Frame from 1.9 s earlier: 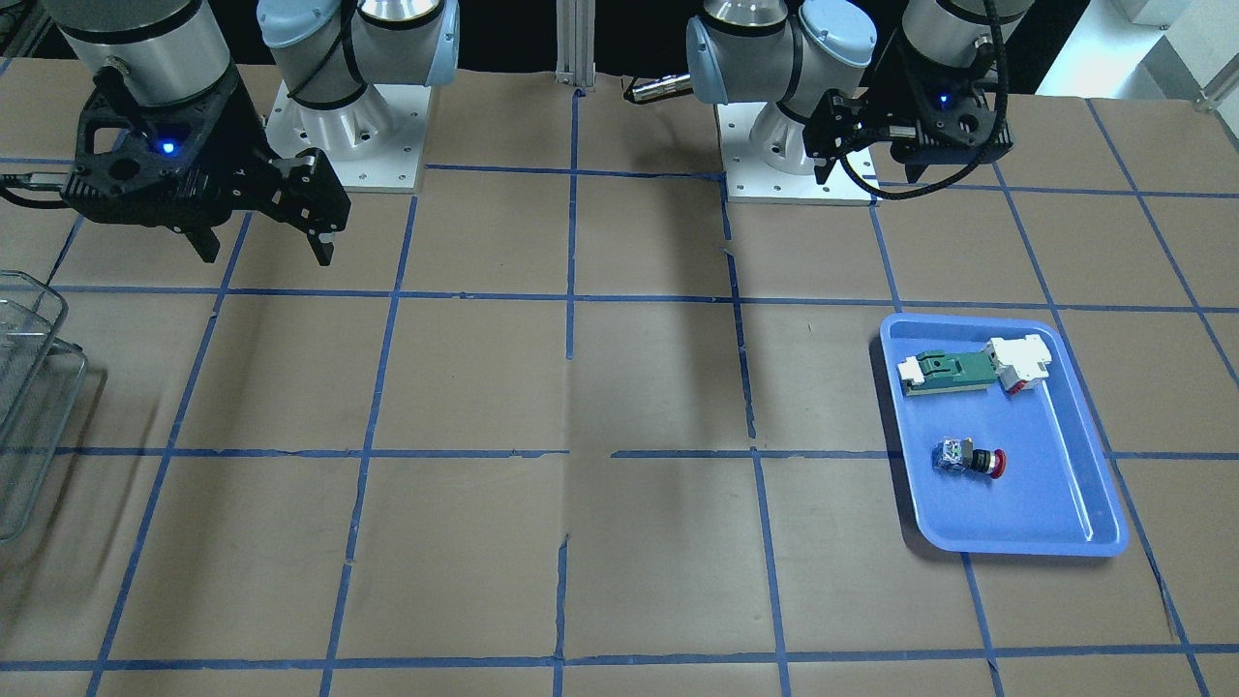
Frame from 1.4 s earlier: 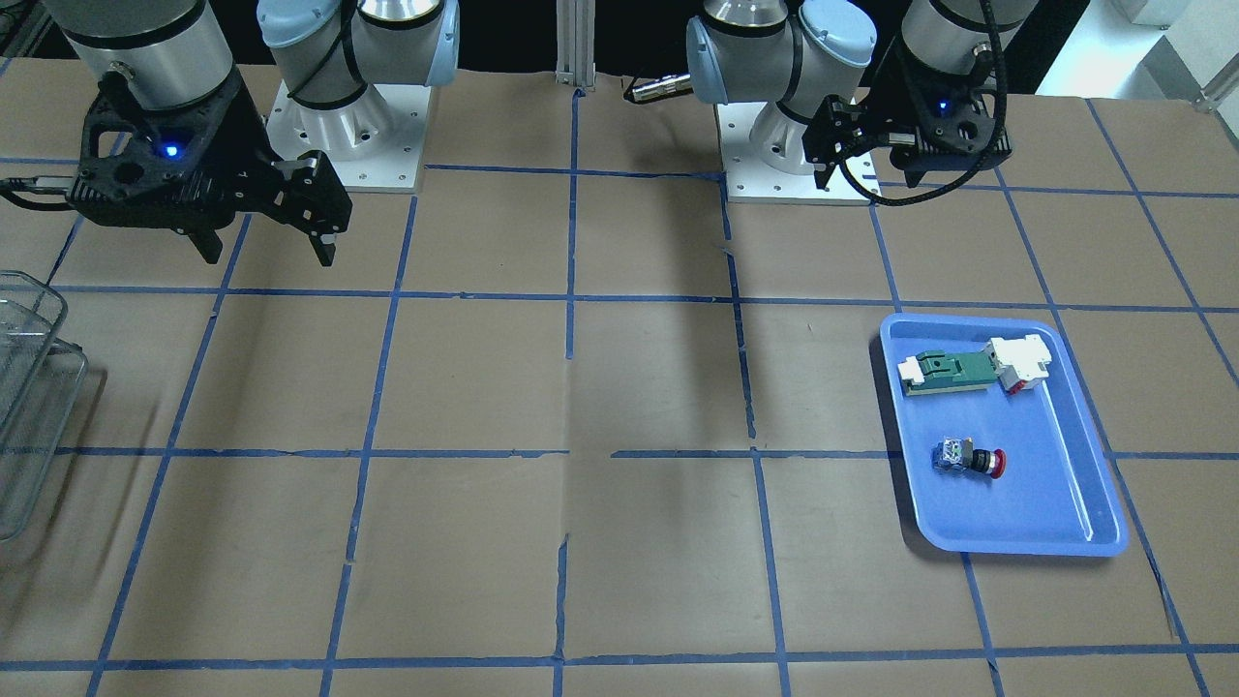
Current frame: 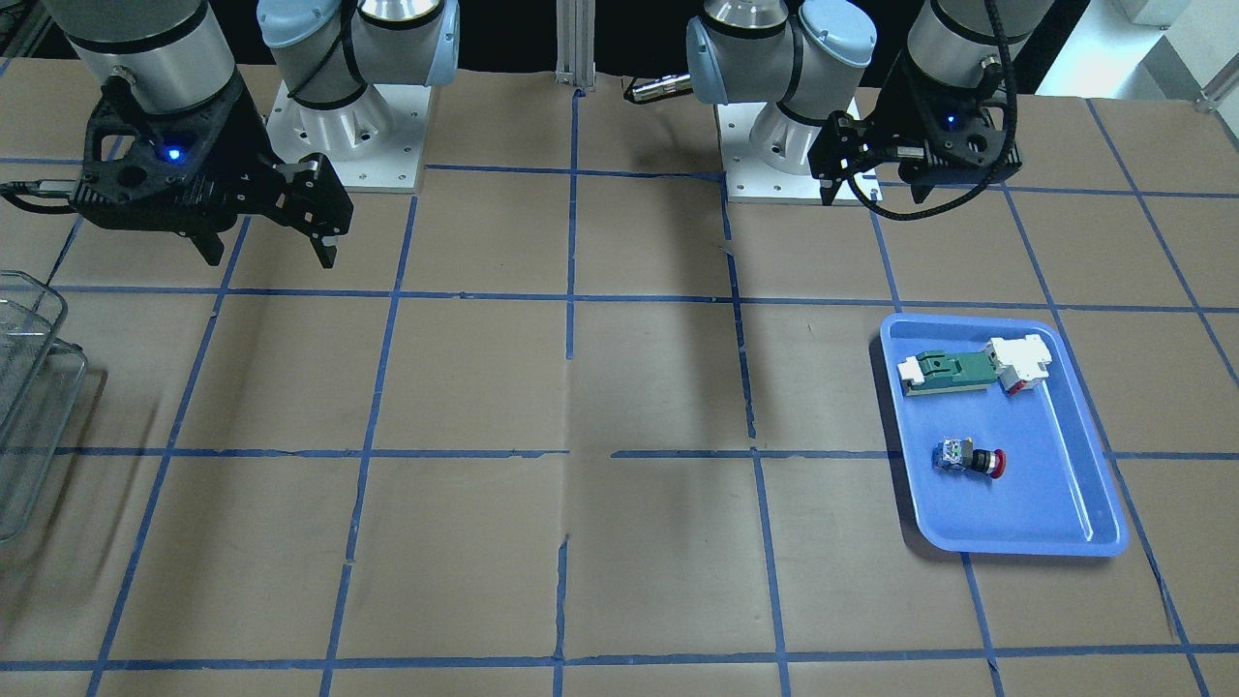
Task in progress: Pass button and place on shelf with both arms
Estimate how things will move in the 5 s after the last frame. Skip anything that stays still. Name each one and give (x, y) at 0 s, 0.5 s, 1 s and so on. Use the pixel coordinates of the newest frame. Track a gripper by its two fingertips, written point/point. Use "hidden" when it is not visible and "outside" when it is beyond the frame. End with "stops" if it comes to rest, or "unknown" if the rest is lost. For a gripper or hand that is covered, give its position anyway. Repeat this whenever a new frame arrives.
robot's left gripper: (912, 198)/(829, 200) (998, 236)/(920, 253) (1095, 290)/(1054, 334) (1111, 347)/(1104, 404) (1097, 397)/(1103, 458) (1062, 417)/(1077, 480) (1025, 427)/(1042, 490) (1005, 432)/(1022, 494) (990, 432)/(1005, 493) (977, 429)/(992, 489) (973, 436)/(983, 482)

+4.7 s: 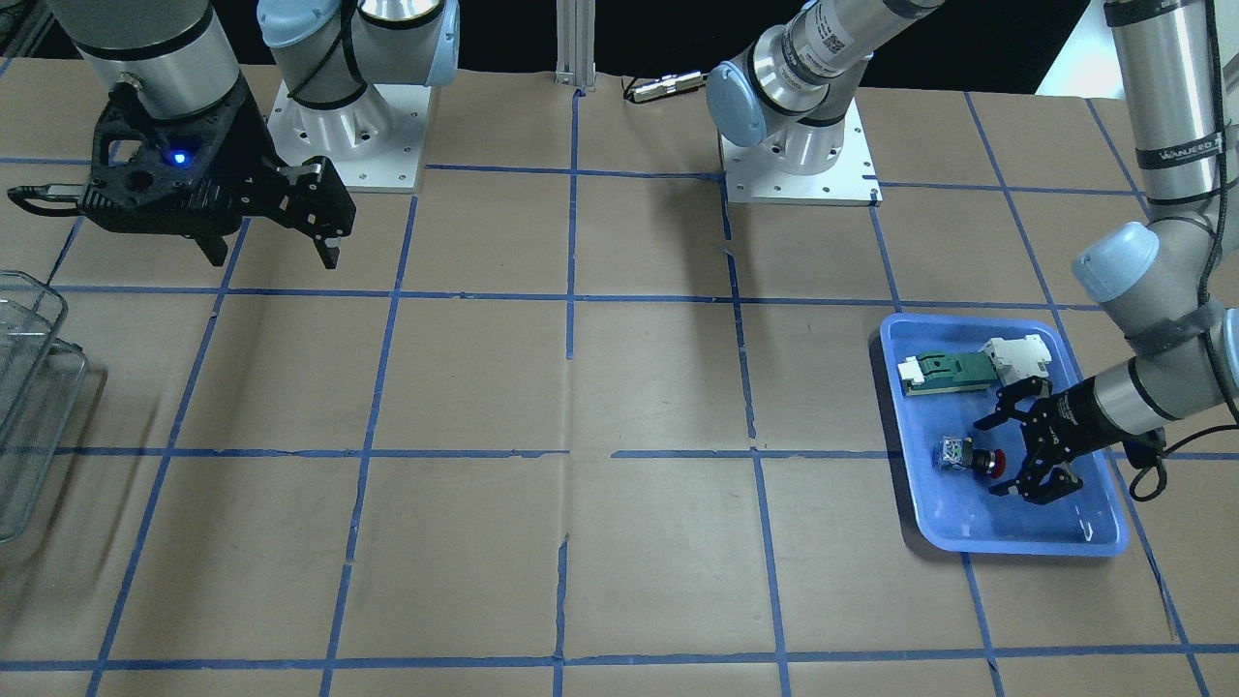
red-capped push button: (970, 459) (973, 449) (977, 439) (940, 426) (847, 405) (694, 374) (567, 344) (517, 317) (470, 292) (470, 286) (472, 280)
robot's left gripper: (976, 429)/(990, 489) (970, 442)/(976, 472) (972, 430)/(977, 457) (975, 421)/(979, 448) (819, 415)/(821, 433) (650, 374)/(651, 382) (568, 358)/(568, 367) (514, 336)/(515, 345) (483, 310)/(484, 319) (479, 302)/(479, 310) (479, 300)/(479, 309)
robot's right gripper: (327, 259)/(224, 255) (327, 259)/(224, 255) (327, 258)/(224, 254) (324, 244)/(218, 244) (344, 230)/(238, 246) (356, 209)/(256, 253) (384, 191)/(316, 260) (404, 236)/(373, 310) (439, 253)/(429, 327) (444, 244)/(435, 319) (448, 238)/(437, 314)

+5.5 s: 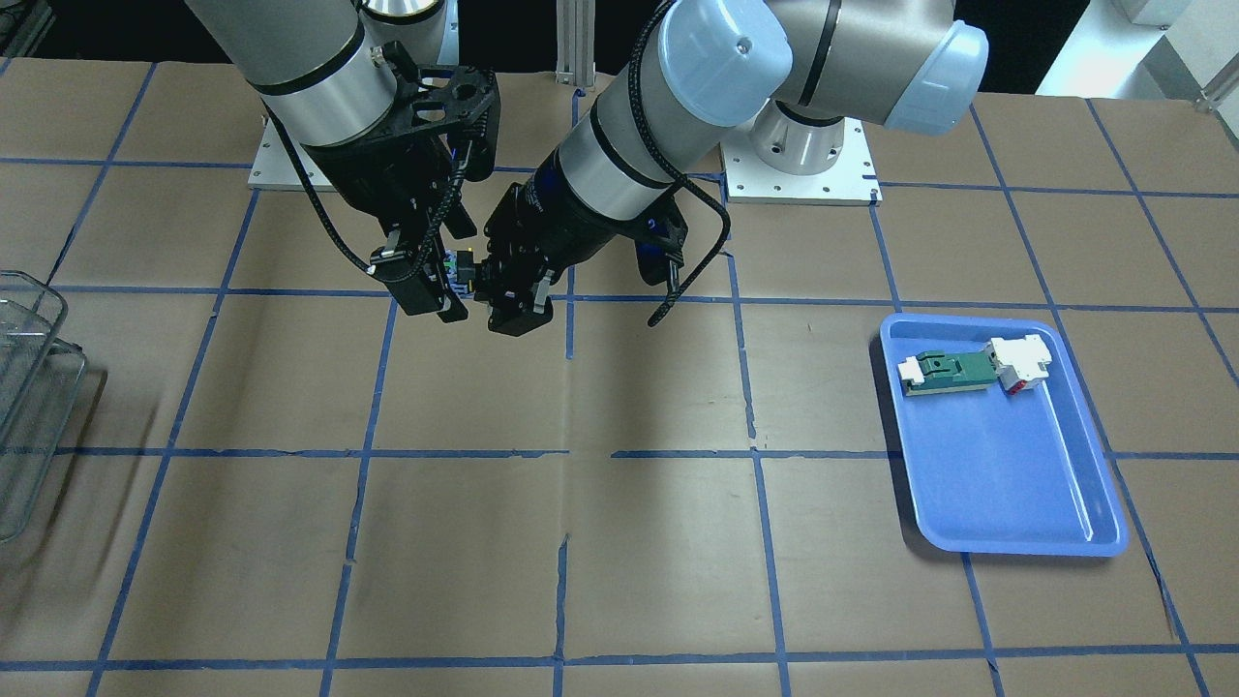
red-capped push button: (482, 275) (482, 273) (482, 271) (482, 267) (482, 266) (409, 275) (289, 290) hidden hidden hidden hidden
robot's left gripper: (479, 297)/(479, 305) (480, 296)/(480, 304) (480, 296)/(480, 304) (482, 291)/(483, 303) (488, 261)/(495, 326) (557, 290)/(564, 365) (738, 331)/(729, 400) (899, 289)/(845, 331) (975, 201)/(891, 224) (955, 203)/(870, 217) (923, 202)/(839, 208)
robot's right gripper: (466, 236)/(455, 313) (468, 234)/(458, 307) (467, 254)/(462, 292) (466, 256)/(463, 290) (466, 256)/(462, 290) (442, 260)/(437, 293) (291, 279)/(273, 314) (81, 283)/(53, 319) outside outside outside

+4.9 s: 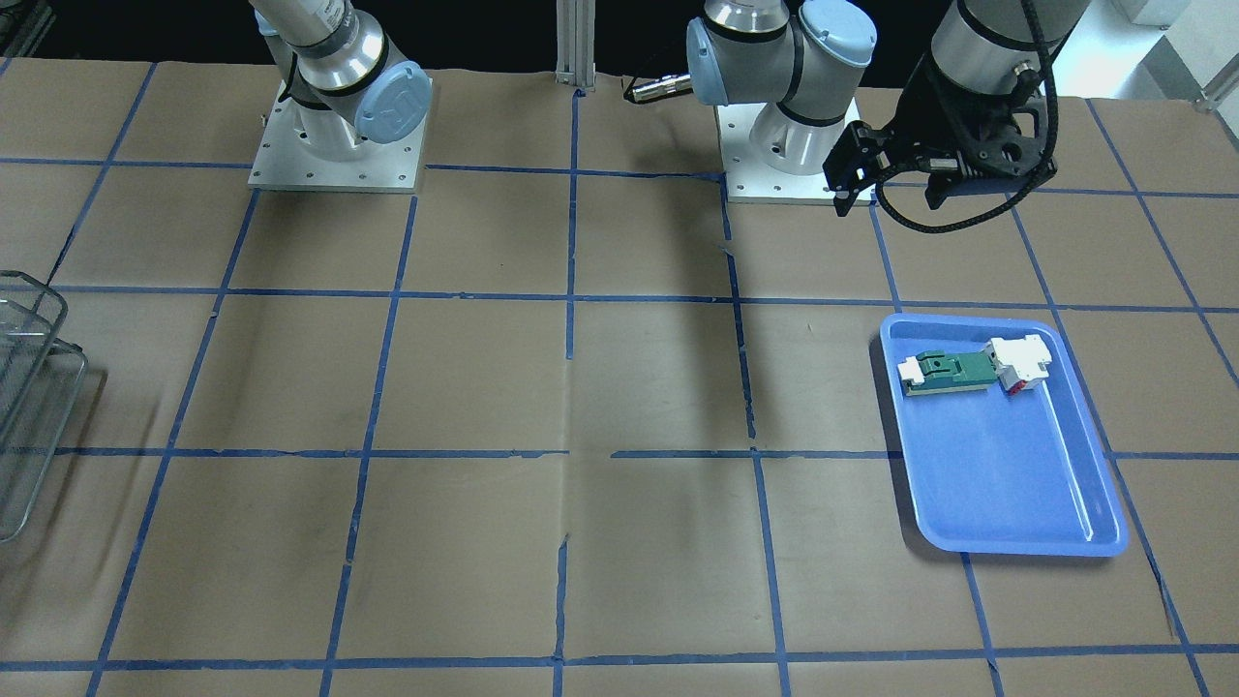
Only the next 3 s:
robot's left gripper: (926, 204)/(842, 211) (900, 198)/(814, 199) stops
robot's right gripper: outside outside (38, 226)/outside (259, 207)/(175, 278) (330, 228)/(229, 272) (319, 231)/(214, 250) (287, 245)/(179, 245)

